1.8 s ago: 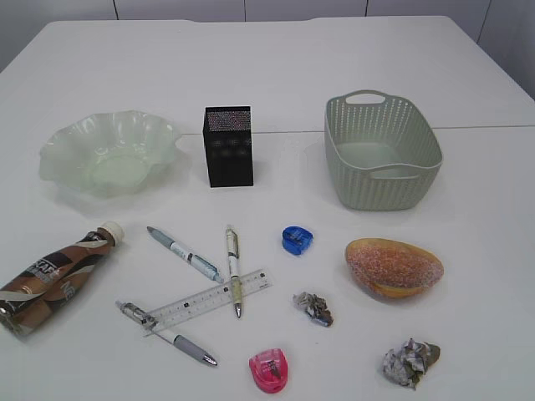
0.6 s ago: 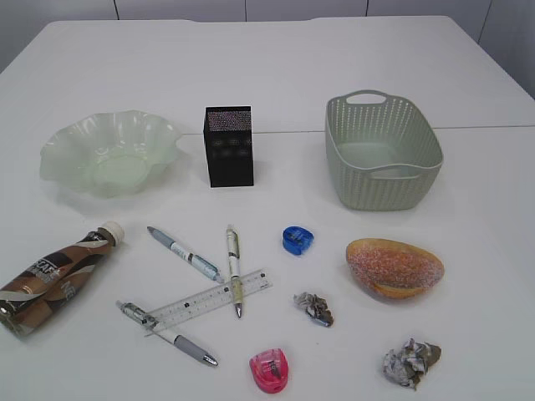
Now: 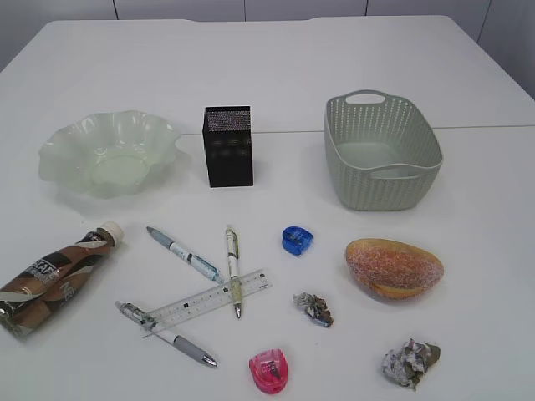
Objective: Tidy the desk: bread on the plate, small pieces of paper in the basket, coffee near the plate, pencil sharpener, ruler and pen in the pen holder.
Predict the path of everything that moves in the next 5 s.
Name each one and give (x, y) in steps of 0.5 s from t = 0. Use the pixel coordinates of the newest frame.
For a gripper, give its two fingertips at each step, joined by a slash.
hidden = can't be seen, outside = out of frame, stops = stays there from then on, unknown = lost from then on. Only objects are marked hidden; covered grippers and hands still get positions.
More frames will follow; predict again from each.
sugared bread roll: (395, 267) (395, 267) (395, 267) (395, 267) (395, 267) (395, 267) (395, 267) (395, 267) (394, 267) (391, 265) (385, 242)
robot's left gripper: outside outside outside outside outside outside/(2, 171) outside/(3, 162) stops
robot's right gripper: outside outside outside (496, 249)/(530, 229) (430, 272)/(445, 247) (422, 269)/(432, 237) (419, 286)/(428, 251) (417, 294)/(425, 260) (418, 289)/(423, 265) (415, 285)/(418, 270) (414, 272)/(417, 257)

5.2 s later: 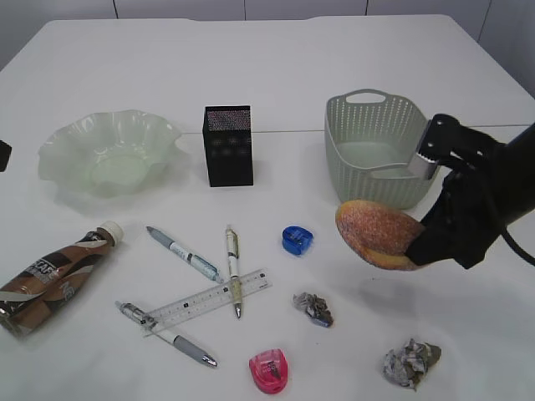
sugared bread roll: (384, 235) (331, 211) (274, 200) (247, 176) (241, 142) (244, 129) (245, 126) (247, 120) (243, 118) (237, 116) (234, 116)
robot's left gripper: outside/(4, 161) outside/(9, 160) outside/(11, 163) (29, 148)/(57, 155) (125, 176)/(151, 187) (153, 192)/(174, 207) (156, 154)/(174, 182) (188, 119)/(213, 128) (188, 124)/(217, 124) (196, 130)/(223, 130) (204, 134)/(226, 141)
robot's right gripper: (411, 259)/(415, 244) (392, 214)/(397, 195) (309, 241)/(313, 217) (288, 216)/(294, 193) (282, 186)/(290, 164) (282, 173)/(291, 152) (282, 171)/(292, 151) (282, 165)/(293, 146) (274, 156)/(286, 138) (271, 158)/(283, 140) (270, 169)/(280, 150)

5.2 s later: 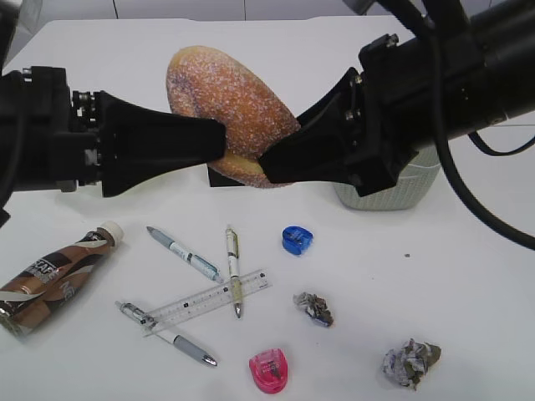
sugared bread roll: (234, 117) (234, 118) (230, 115) (208, 105) (134, 79) (106, 59) (114, 92) (112, 114) (114, 132) (135, 146) (109, 156)
robot's left gripper: (207, 135)/(222, 140) (210, 136)/(216, 138) (207, 134)/(213, 137) (195, 129)/(201, 132) (113, 99)/(120, 100) (79, 64)/(88, 63) (101, 100)/(109, 99) (96, 127)/(103, 126) (84, 136)/(109, 131) (88, 135)/(119, 127) (100, 131)/(128, 120)
robot's right gripper: (270, 170)/(280, 151) (269, 171)/(280, 151) (271, 181)/(293, 139) (282, 191)/(306, 150) (394, 243)/(429, 208) (469, 243)/(510, 214) (478, 245)/(519, 216) (483, 249)/(523, 220) stops

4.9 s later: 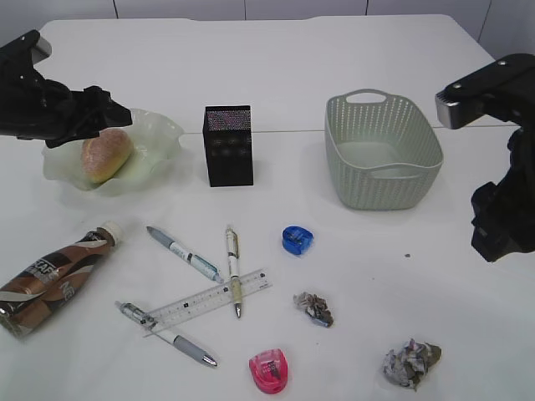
large crumpled paper ball: (410, 363) (410, 363) (410, 363) (410, 363) (410, 363) (410, 363) (410, 363) (410, 363) (410, 364) (409, 365) (402, 339)
robot's left gripper: (96, 127)/(124, 117) (103, 148)/(132, 145) (87, 166)/(120, 164) (40, 186)/(75, 186) outside/(27, 212) outside outside stops
robot's right gripper: (486, 252)/(526, 222) (484, 252)/(525, 222) (491, 276)/(532, 247) (473, 280)/(516, 256) (434, 313)/(477, 296) (402, 365)/(444, 346) (391, 365)/(432, 348) (384, 367)/(430, 346) (387, 384)/(429, 364) (394, 374)/(414, 365) (389, 356)/(403, 350)

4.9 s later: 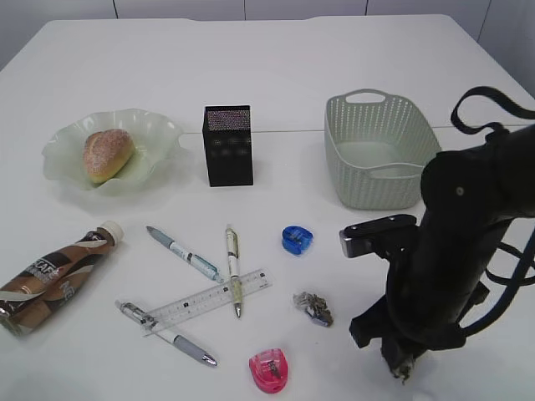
large crumpled paper ball: (404, 358) (395, 239) (387, 120) (364, 148) hidden hidden hidden hidden hidden hidden hidden
robot's right gripper: (391, 363)/(405, 358) (361, 249)/(374, 246) (377, 112)/(389, 113) (349, 125)/(388, 127) (353, 167)/(393, 165) (310, 216)/(350, 201) (321, 328)/(359, 302) (303, 327)/(338, 300) (296, 329)/(328, 305) (298, 324)/(318, 310) (304, 319)/(312, 314)

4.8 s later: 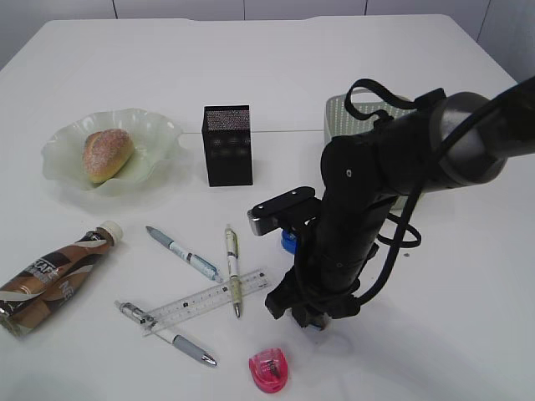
small crumpled paper piece: (311, 315) (308, 310) (311, 260) (366, 132) (381, 131) (382, 167) (382, 174) stops
robot's left gripper: outside outside outside outside outside outside outside outside outside outside/(13, 223) (42, 234)/(72, 258)
robot's right gripper: (300, 322)/(315, 312) (306, 318)/(310, 315) (306, 271)/(310, 268) (360, 123)/(364, 123) (367, 115)/(386, 113) (373, 147)/(413, 144) (404, 161)/(451, 158) (477, 246)/(531, 238) outside outside (531, 294)/outside

